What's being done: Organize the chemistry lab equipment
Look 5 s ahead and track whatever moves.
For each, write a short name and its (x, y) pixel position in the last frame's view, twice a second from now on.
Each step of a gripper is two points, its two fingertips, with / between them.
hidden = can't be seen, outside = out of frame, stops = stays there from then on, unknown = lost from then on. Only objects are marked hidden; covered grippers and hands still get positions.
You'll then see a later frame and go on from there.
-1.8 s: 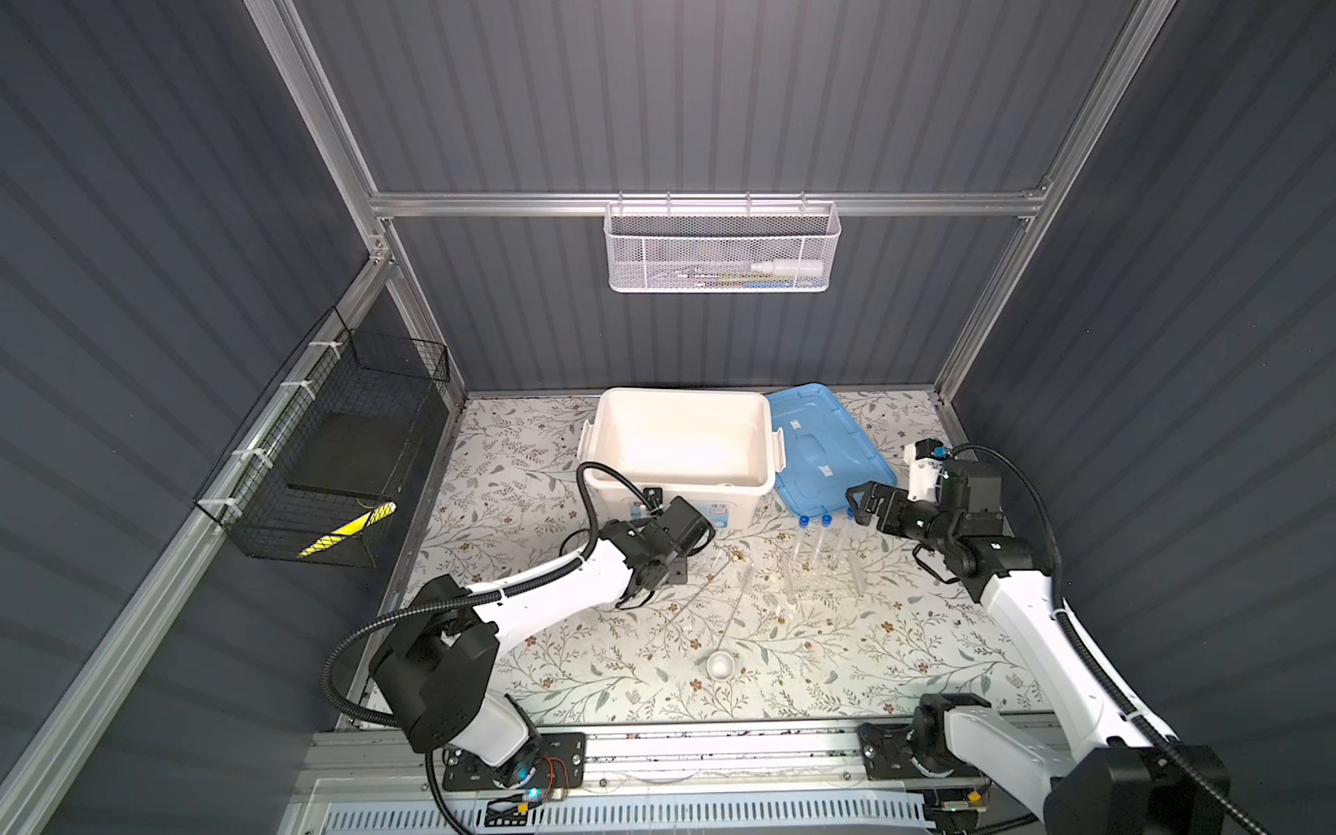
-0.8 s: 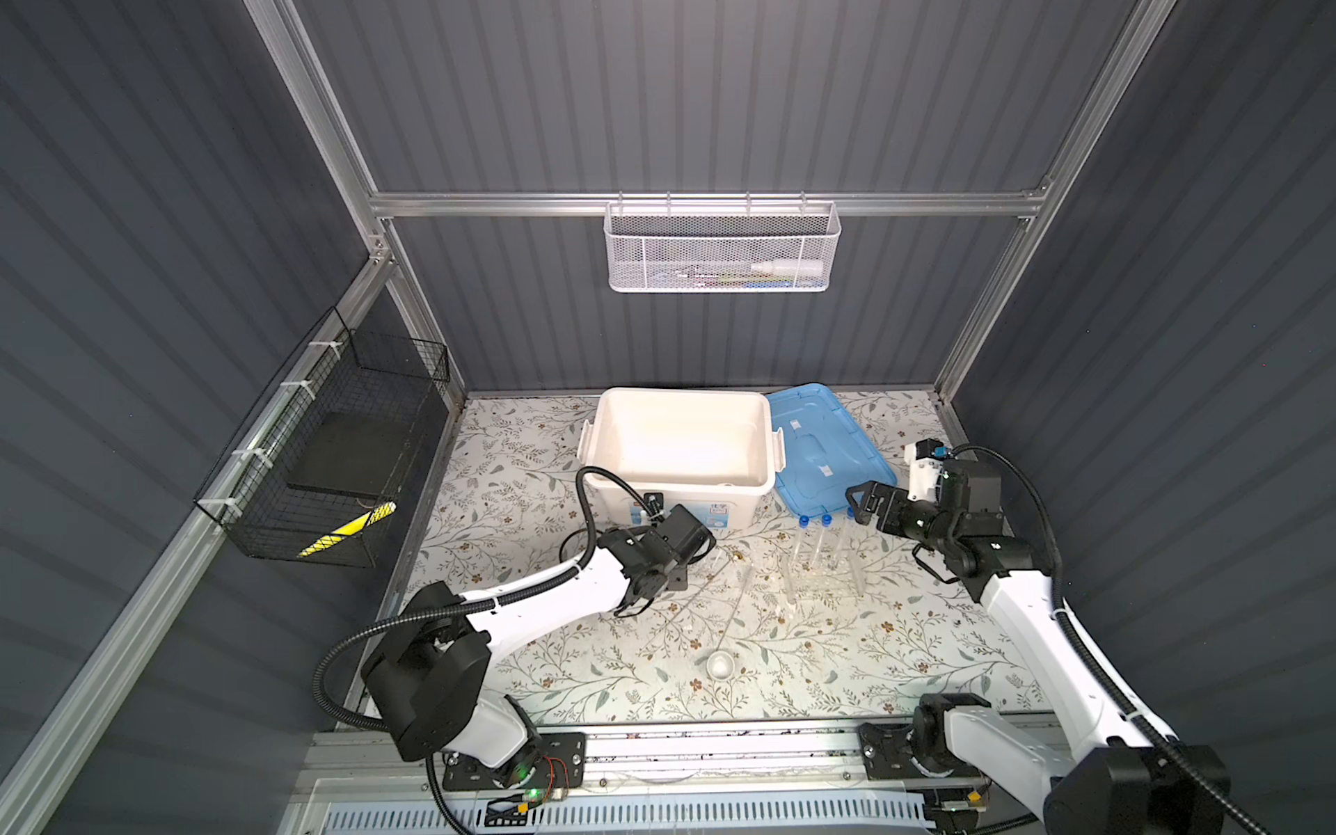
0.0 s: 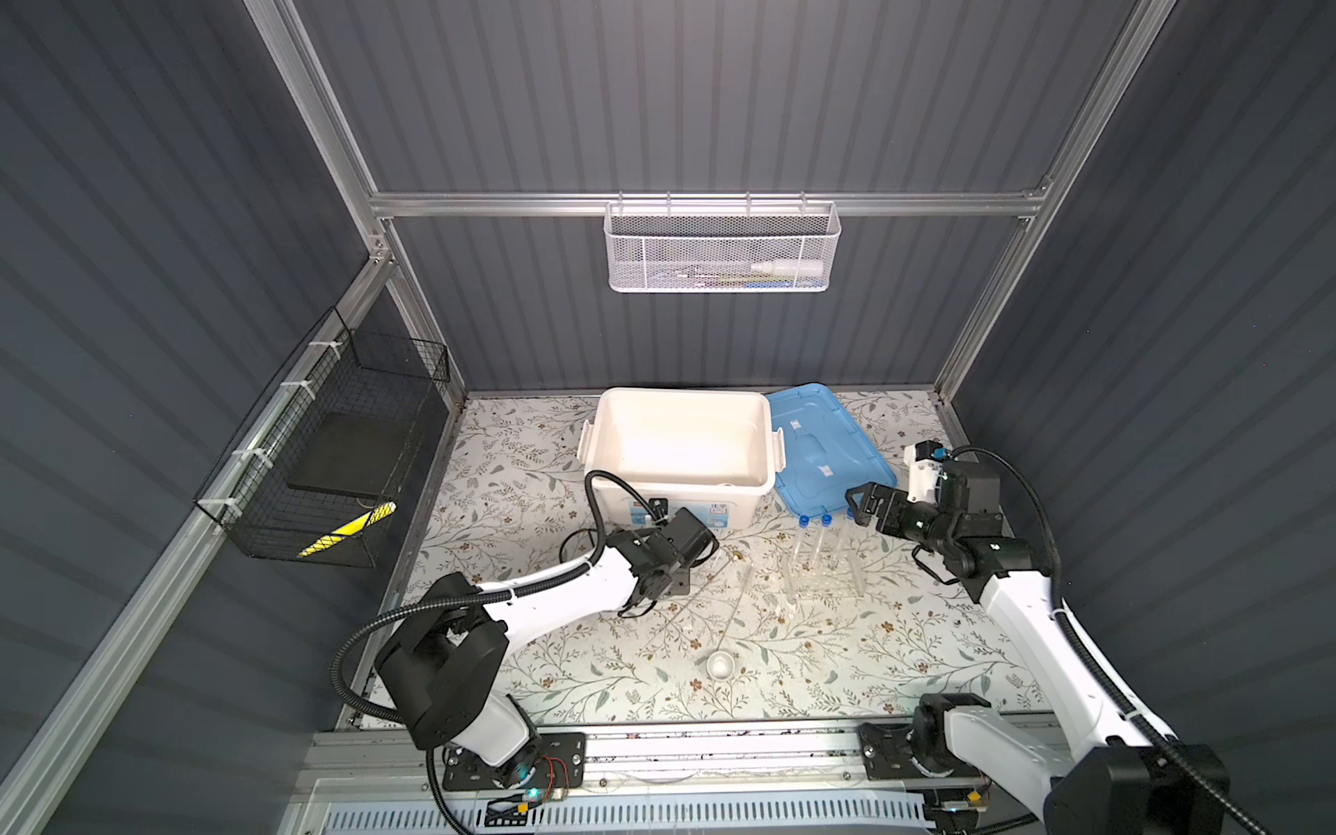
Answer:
left gripper: (668, 576)/(693, 576) (671, 573)/(694, 574) (674, 570)/(695, 572) (674, 570)/(695, 572) (678, 557)/(698, 559) (688, 518)/(709, 520) (706, 471)/(727, 475) (711, 443)/(732, 447) (718, 445)/(738, 450) (726, 453)/(745, 459) (729, 456)/(747, 462)

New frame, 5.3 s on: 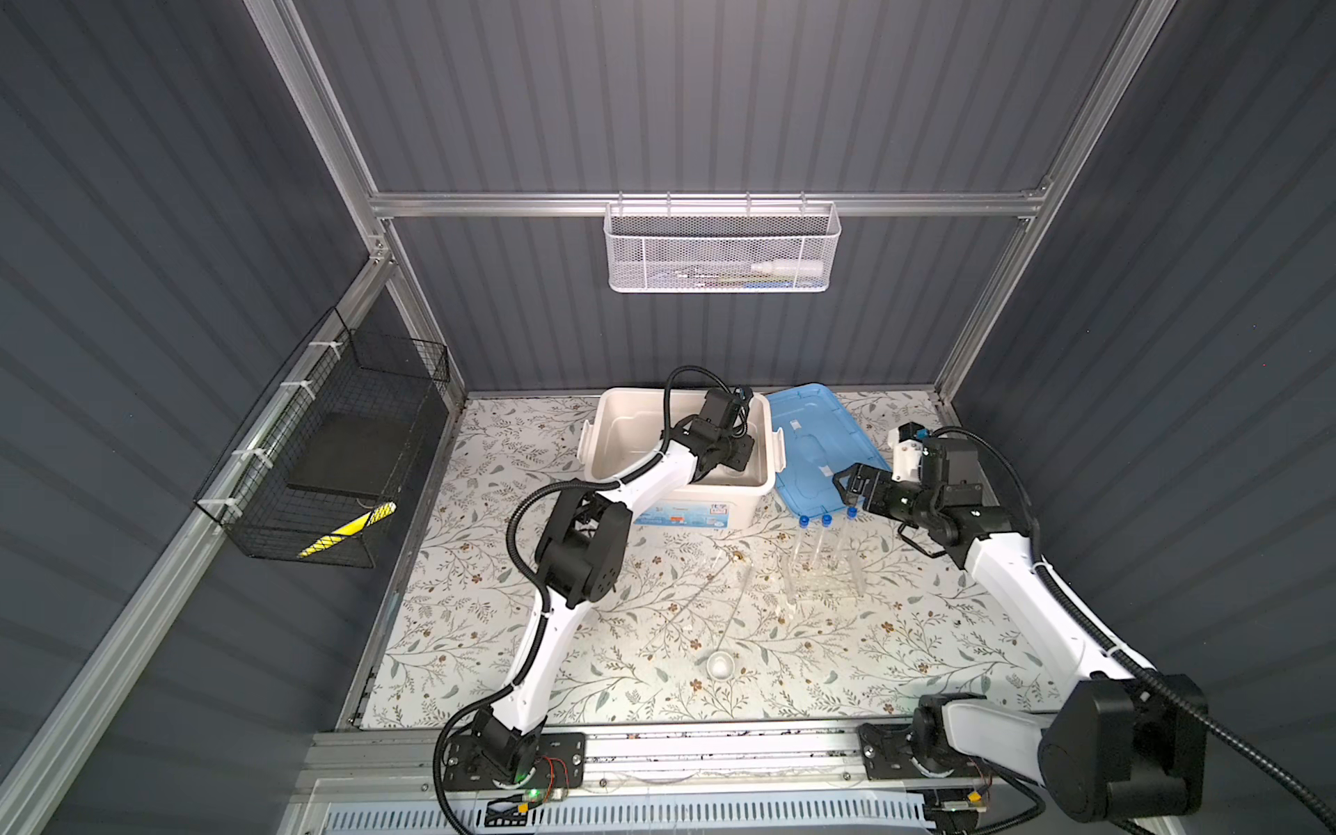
left gripper: (729, 457)/(747, 463) (729, 457)/(747, 463) (724, 452)/(754, 460) (722, 438)/(751, 447) (707, 483)/(734, 494) (683, 548)/(710, 561) (693, 612)/(719, 622) (699, 653)/(726, 665) (698, 664)/(726, 673) stops

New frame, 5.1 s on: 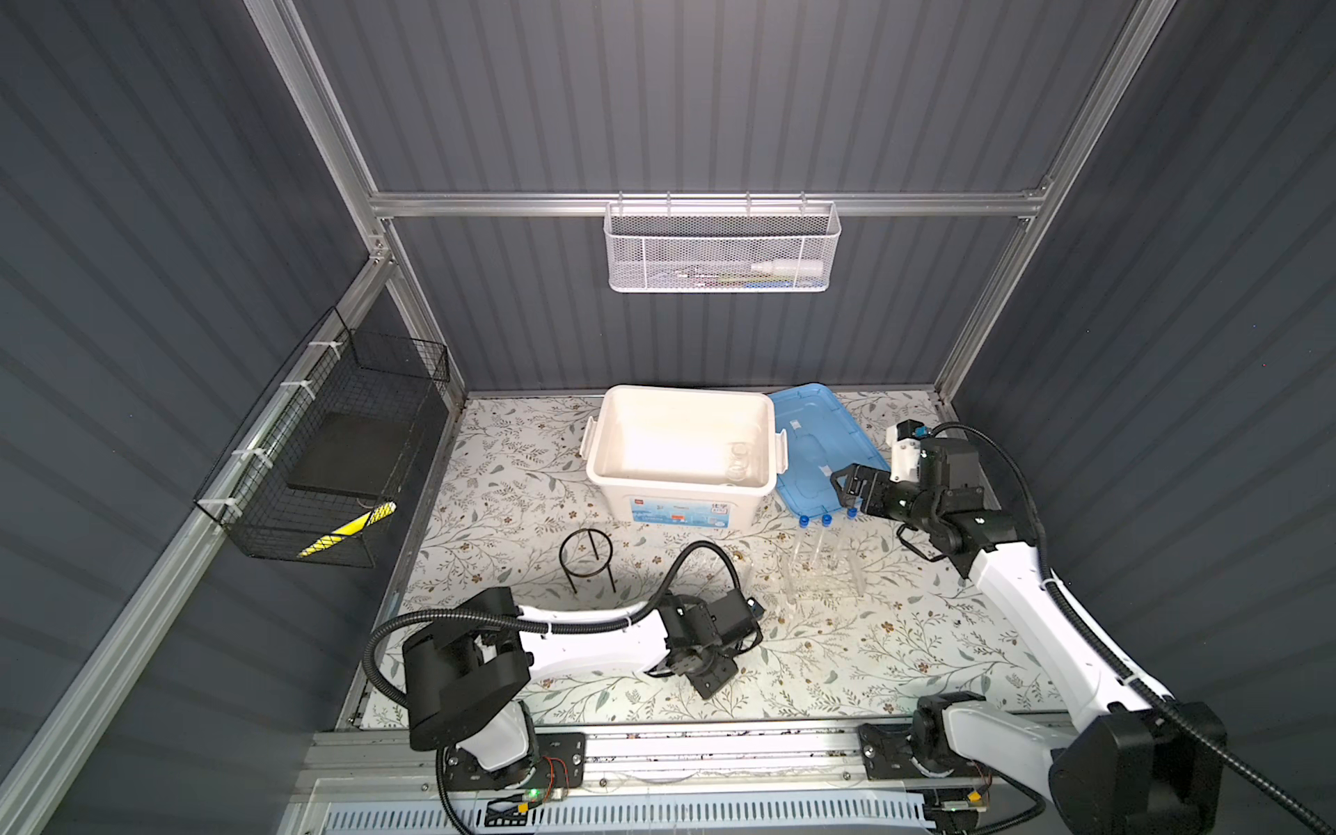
left gripper: (706, 670)/(724, 676) (698, 590)/(716, 597) (691, 509)/(708, 517) (686, 448)/(703, 456) (695, 466)/(712, 473) (695, 471)/(712, 477) (693, 472)/(710, 478) (691, 472)/(711, 479) (690, 472)/(713, 480) (694, 468)/(719, 478) (701, 462)/(726, 473)

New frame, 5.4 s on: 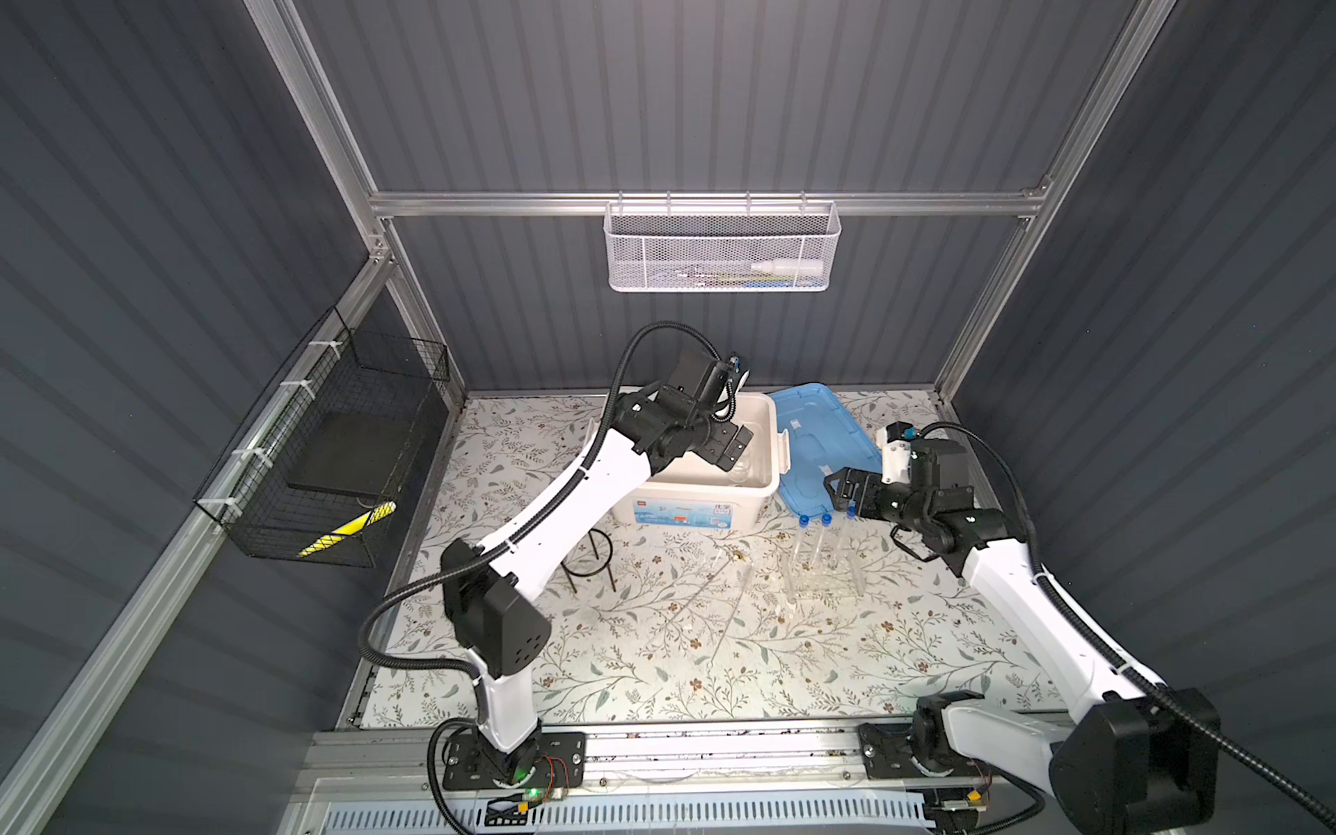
left gripper: (708, 457)/(733, 470) (724, 576)/(747, 589) (720, 614)/(741, 624) (724, 619)/(738, 626) (729, 624)/(735, 628) (729, 617)/(735, 621) (729, 572)/(735, 577) (716, 527)/(723, 531) (701, 483)/(707, 487) (694, 469)/(700, 473) (693, 472)/(699, 477)

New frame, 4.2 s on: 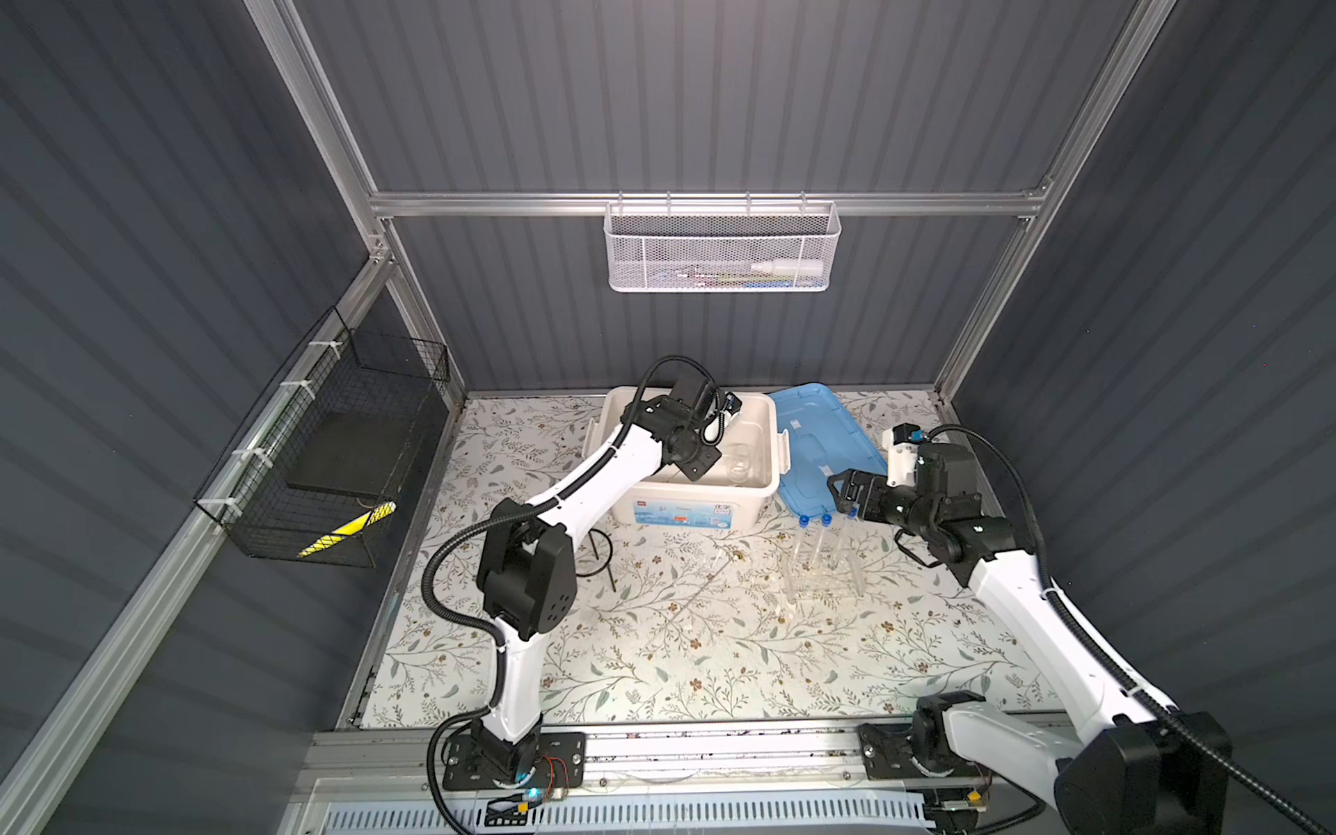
left gripper: (695, 466)/(701, 470) (693, 471)/(700, 475) (693, 473)/(699, 477) (690, 473)/(701, 479) (688, 468)/(705, 477) (683, 456)/(701, 467) (679, 493)/(698, 503) (688, 559)/(707, 569) (686, 583)/(705, 594) (685, 607)/(704, 618) (685, 605)/(704, 616)

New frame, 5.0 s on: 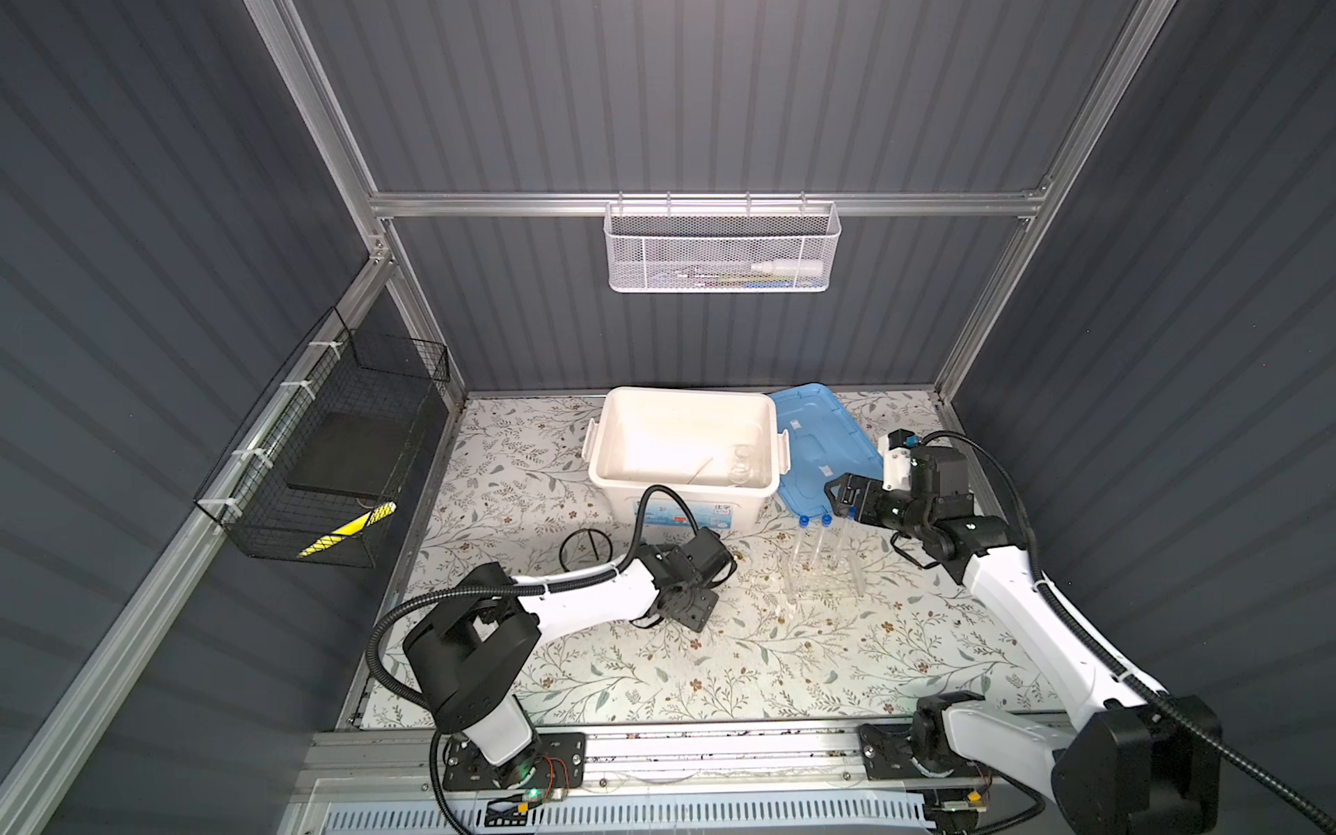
long thin glass rod: (699, 591) hidden hidden hidden hidden hidden hidden hidden hidden hidden (692, 443)
left gripper: (685, 605)/(704, 616) (681, 607)/(697, 618) (691, 605)/(708, 616) (706, 601)/(722, 612) (704, 604)/(717, 612) (703, 607)/(713, 613) (701, 610)/(708, 614) (705, 595)/(711, 599) (707, 552)/(713, 557) (697, 489)/(703, 493) (685, 454)/(692, 458)

